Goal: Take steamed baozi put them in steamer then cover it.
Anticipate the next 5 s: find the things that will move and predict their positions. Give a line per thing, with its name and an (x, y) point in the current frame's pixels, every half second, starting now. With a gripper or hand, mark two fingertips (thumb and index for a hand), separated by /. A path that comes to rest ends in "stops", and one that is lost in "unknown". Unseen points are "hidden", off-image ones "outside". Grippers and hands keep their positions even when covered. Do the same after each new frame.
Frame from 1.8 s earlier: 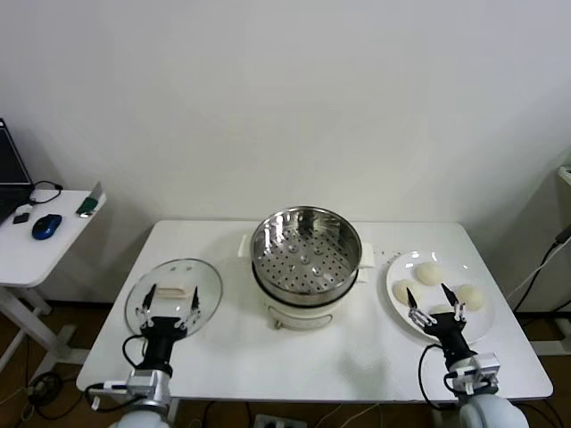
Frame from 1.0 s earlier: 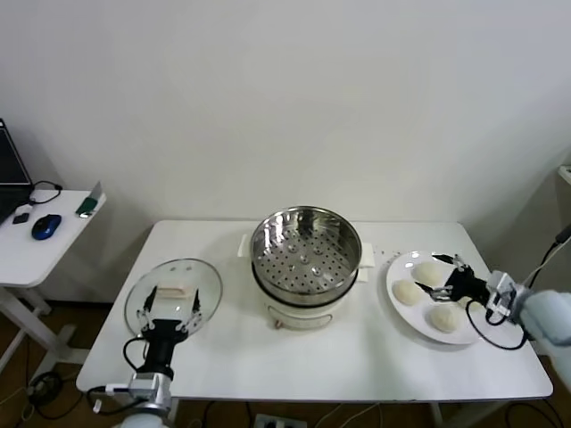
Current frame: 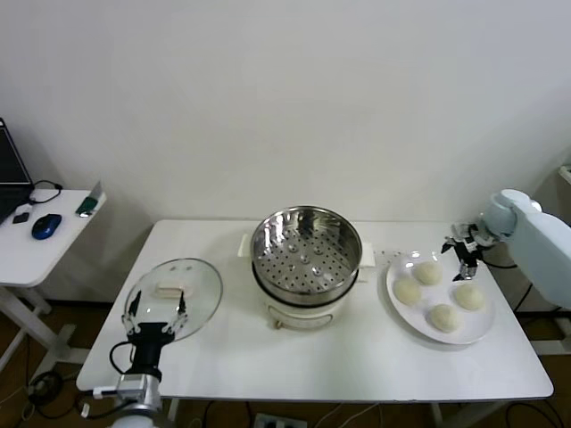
white baozi: (429, 273) (429, 273) (429, 273) (428, 273) (411, 239) (385, 207) (327, 194) (307, 225) (306, 239) stops
robot's left gripper: (138, 290)/(179, 290) (137, 292)/(178, 293) (137, 294)/(177, 295) (138, 296)/(178, 297) (133, 298)/(174, 299) (139, 301)/(180, 303) (142, 297)/(183, 300) stops
robot's right gripper: (444, 255)/(455, 282) (432, 258)/(443, 284) (429, 263)/(440, 288) (427, 262)/(436, 283) (417, 234)/(429, 255) (366, 182)/(385, 200) (304, 197)/(330, 206) (296, 230)/(322, 231) (293, 239)/(323, 239) (300, 222)/(331, 225) (360, 213)/(384, 238)

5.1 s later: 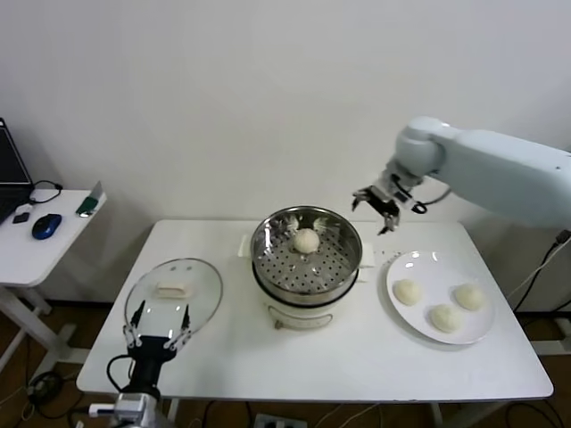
white baozi: (407, 292) (407, 292) (407, 292) (407, 292) (406, 290) (391, 264) (366, 220) (337, 206) (302, 236) (279, 259) (278, 263)
blue computer mouse: (46, 226) (46, 226) (46, 226) (46, 226) (46, 226) (46, 226) (46, 226) (44, 227) (38, 228) stops
human hand: outside outside outside outside outside outside outside (6, 239)/(19, 241) (13, 229)/(29, 223) (17, 223)/(34, 212) (16, 224)/(33, 214)
robot's left gripper: (143, 300)/(185, 304) (139, 302)/(182, 306) (136, 305)/(178, 309) (136, 305)/(179, 308) (139, 303)/(181, 307) (144, 303)/(186, 309) (157, 305)/(197, 313) (166, 307)/(206, 318) (161, 308)/(200, 318) stops
robot's right gripper: (377, 220)/(397, 248) (416, 263)/(425, 293) (417, 275)/(422, 303) (409, 280)/(413, 307) (408, 282)/(410, 305) (409, 255)/(410, 277) (380, 192)/(381, 215) (319, 196)/(320, 220) (286, 233)/(288, 256) (280, 251)/(283, 276) (288, 243)/(292, 271)

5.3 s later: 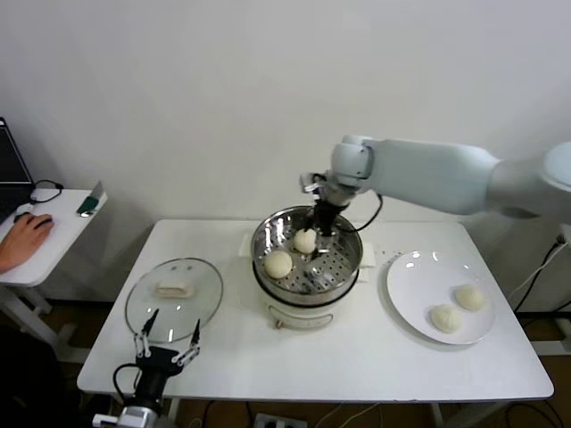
white baozi: (445, 317) (445, 317) (445, 317) (444, 315) (443, 312) (442, 309) (415, 250) (365, 231) (324, 261) (313, 279) (313, 281)
robot's left gripper: (157, 309)/(197, 318) (153, 308)/(193, 316) (150, 313)/(191, 321) (146, 321)/(187, 328) (146, 324)/(187, 331) (149, 325)/(189, 333) (150, 326)/(191, 334) (150, 331)/(190, 339) (149, 332)/(190, 341) stops
robot's right gripper: (322, 228)/(328, 257) (405, 250)/(414, 282) (444, 287)/(451, 318) (451, 301)/(457, 331) (446, 307)/(452, 333) (441, 293)/(448, 318) (406, 228)/(429, 247) (346, 221)/(375, 228) (304, 269)/(333, 267) (301, 286)/(330, 282) (299, 282)/(333, 279)

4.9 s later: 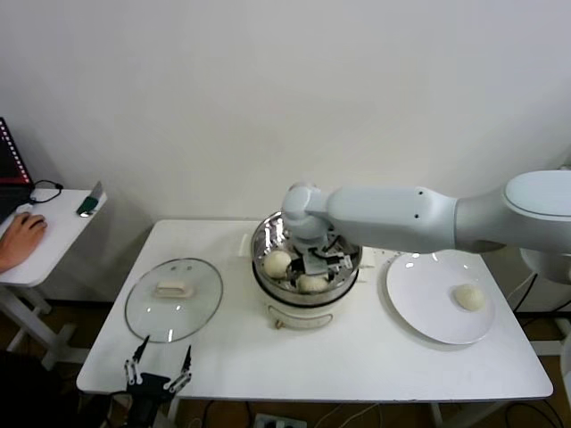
white baozi: (469, 297) (469, 297) (469, 297) (469, 297) (469, 297) (469, 297) (469, 297) (466, 288) (428, 250) (368, 196) (340, 224)
robot's left gripper: (148, 335)/(188, 344) (147, 331)/(188, 340) (146, 321)/(187, 329) (141, 319)/(183, 326) (137, 322)/(179, 329) (139, 323)/(181, 330) (139, 323)/(181, 330) (139, 323)/(181, 331) (148, 320)/(189, 328) (156, 320)/(197, 330) (154, 320)/(195, 330)
robot's right gripper: (299, 285)/(333, 281) (305, 264)/(340, 264) (363, 230)/(390, 255) (434, 254)/(447, 285) (474, 275)/(485, 305) (473, 281)/(483, 310) (468, 286)/(478, 314) (468, 283)/(476, 306) (432, 231)/(436, 253) (369, 189)/(370, 211) (342, 216)/(344, 238)

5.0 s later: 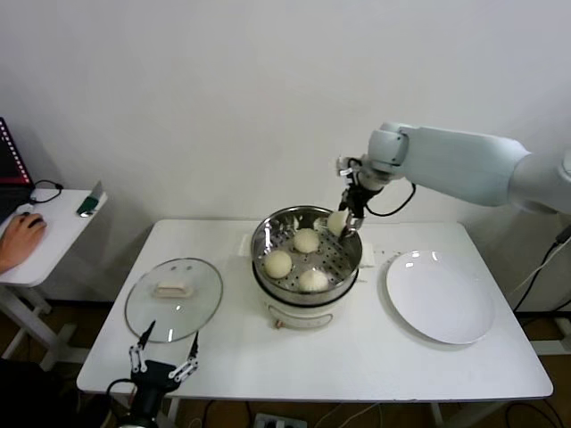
white baozi: (340, 224) (330, 246) (333, 251) stops
robot's left gripper: (154, 320)/(195, 330) (148, 320)/(190, 330) (147, 321)/(188, 330) (148, 320)/(190, 329) (143, 316)/(185, 324) (140, 305)/(182, 314) (138, 290)/(179, 302) (142, 278)/(170, 299) (152, 277)/(163, 300) (166, 277)/(169, 299) (169, 268)/(170, 290)
robot's right gripper: (342, 216)/(344, 238) (333, 237)/(336, 259) (336, 238)/(340, 264) (337, 223)/(340, 250) (339, 194)/(337, 222) (367, 182)/(353, 207) (403, 192)/(379, 210) (444, 226)/(413, 234) (460, 272)/(427, 275) (463, 297)/(430, 298) (461, 304)/(428, 305)

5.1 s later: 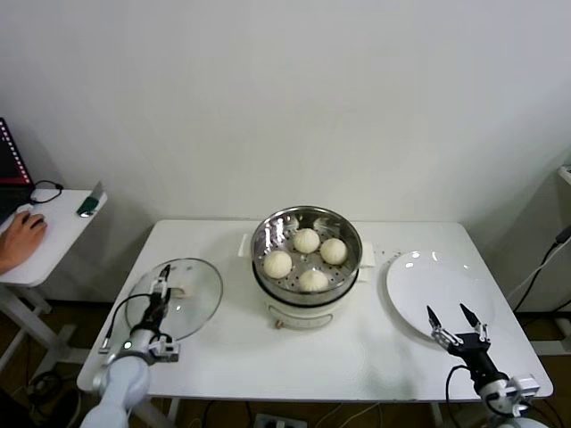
glass lid with cream handle: (174, 300) (170, 298) (167, 296) (147, 283) (144, 256) (210, 237) (262, 237) (295, 241) (306, 246) (307, 250) (307, 251)
human hand: (12, 226)/(28, 211) (12, 226)/(26, 213) (12, 226)/(24, 215) (12, 226)/(24, 216) (12, 226)/(26, 216) outside outside (2, 214)/(14, 191) stops
robot's left gripper: (169, 266)/(170, 287) (172, 260)/(175, 277) (170, 264)/(171, 270) (152, 254)/(153, 256) (130, 220)/(131, 223) (202, 199)/(203, 201) (267, 202)/(267, 205) (298, 207)/(298, 209) (308, 211)/(308, 213) (308, 215)/(308, 217) (310, 216)/(310, 219)
robot's right gripper: (461, 305)/(427, 306) (458, 308)/(425, 310) (456, 307)/(422, 310) (460, 302)/(426, 305) (457, 289)/(424, 294) (450, 277)/(417, 284) (457, 279)/(424, 286) (464, 283)/(431, 289) (467, 285)/(434, 290) stops

